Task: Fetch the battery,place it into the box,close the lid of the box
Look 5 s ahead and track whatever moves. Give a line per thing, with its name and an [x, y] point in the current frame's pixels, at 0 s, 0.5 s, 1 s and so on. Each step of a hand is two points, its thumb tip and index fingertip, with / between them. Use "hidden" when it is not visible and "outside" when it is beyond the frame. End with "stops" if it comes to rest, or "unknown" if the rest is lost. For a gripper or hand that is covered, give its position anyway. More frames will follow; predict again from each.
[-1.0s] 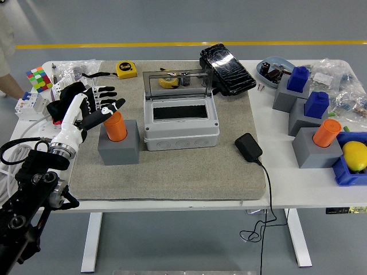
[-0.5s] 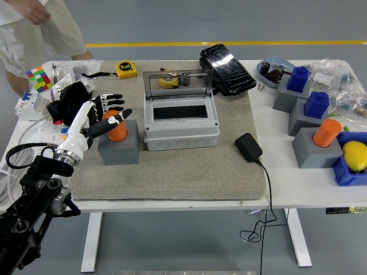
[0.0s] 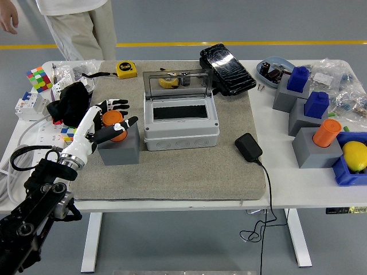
orange cylindrical battery: [115, 126] [115, 126] [113, 127] [114, 128] [128, 116] [173, 103] [196, 103] [192, 100] [186, 111] [182, 112] [182, 112]
white and black robot hand: [137, 118]/[128, 101] [139, 127]/[128, 103] [138, 124]/[126, 111] [135, 116]/[125, 119] [152, 109]/[142, 108] [194, 117]/[190, 103] [213, 123]/[212, 108] [206, 122]/[207, 97] [209, 123]/[214, 80] [220, 112]/[220, 66] [213, 94]/[205, 53]
human hand on the left: [16, 26]/[15, 33] [57, 48]/[57, 56] [82, 27]/[81, 32] [98, 14]/[96, 18] [97, 17]/[96, 22] [100, 19]/[99, 24] [98, 24]/[97, 28] [97, 25]/[96, 30] [97, 26]/[96, 30] [99, 27]/[98, 33] [101, 29]/[100, 33]
human hand on the right: outside [169, 1]/[171, 8] [162, 44]/[164, 53] [166, 67]/[167, 78] [170, 72]/[175, 86] stops

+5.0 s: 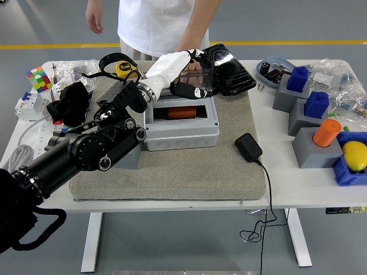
transparent box lid: [178, 84] [179, 89] [180, 98] [180, 108] stops
white and black robot hand: [213, 94]/[205, 53] [219, 109]/[215, 73] [222, 124]/[218, 89] [222, 126]/[215, 89] [199, 103]/[188, 71] [148, 78]/[139, 60] [113, 74]/[103, 60] [98, 75]/[88, 63] [94, 76]/[83, 64] [96, 76]/[85, 65] [98, 79]/[86, 68]
human hand on the left: [101, 29]/[100, 33] [101, 28]/[100, 32] [106, 19]/[105, 23] [80, 11]/[78, 15] [37, 9]/[34, 11] outside outside outside outside outside outside
human hand on the right: [170, 72]/[175, 85] [170, 75]/[174, 86] [169, 77]/[175, 88] [132, 66]/[140, 76] [79, 46]/[87, 56] outside outside outside outside outside outside

